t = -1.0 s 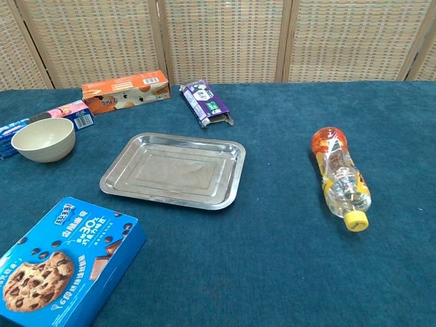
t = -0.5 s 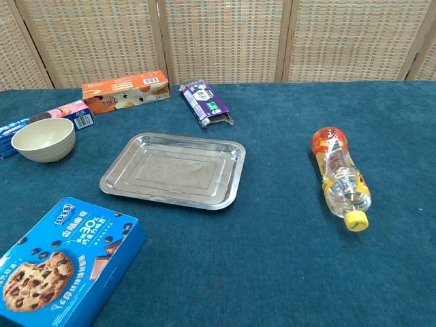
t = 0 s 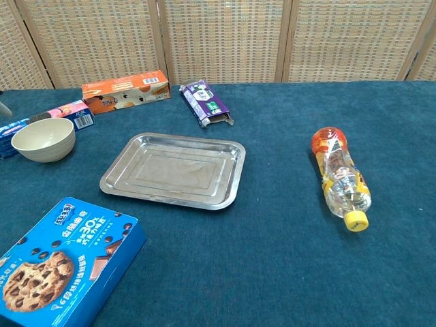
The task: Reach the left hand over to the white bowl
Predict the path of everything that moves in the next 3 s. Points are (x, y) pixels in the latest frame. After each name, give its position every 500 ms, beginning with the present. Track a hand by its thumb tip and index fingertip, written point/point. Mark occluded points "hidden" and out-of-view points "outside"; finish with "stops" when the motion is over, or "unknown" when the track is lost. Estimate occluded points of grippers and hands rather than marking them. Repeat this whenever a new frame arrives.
white bowl: (44, 140) (44, 138) (56, 128) (111, 111) (169, 144) (172, 149) (174, 155)
left robot hand: (0, 144)/(10, 115) (29, 160)/(38, 141) (40, 140)/(42, 128) (94, 129)/(96, 118) (153, 157)/(156, 146) outside outside

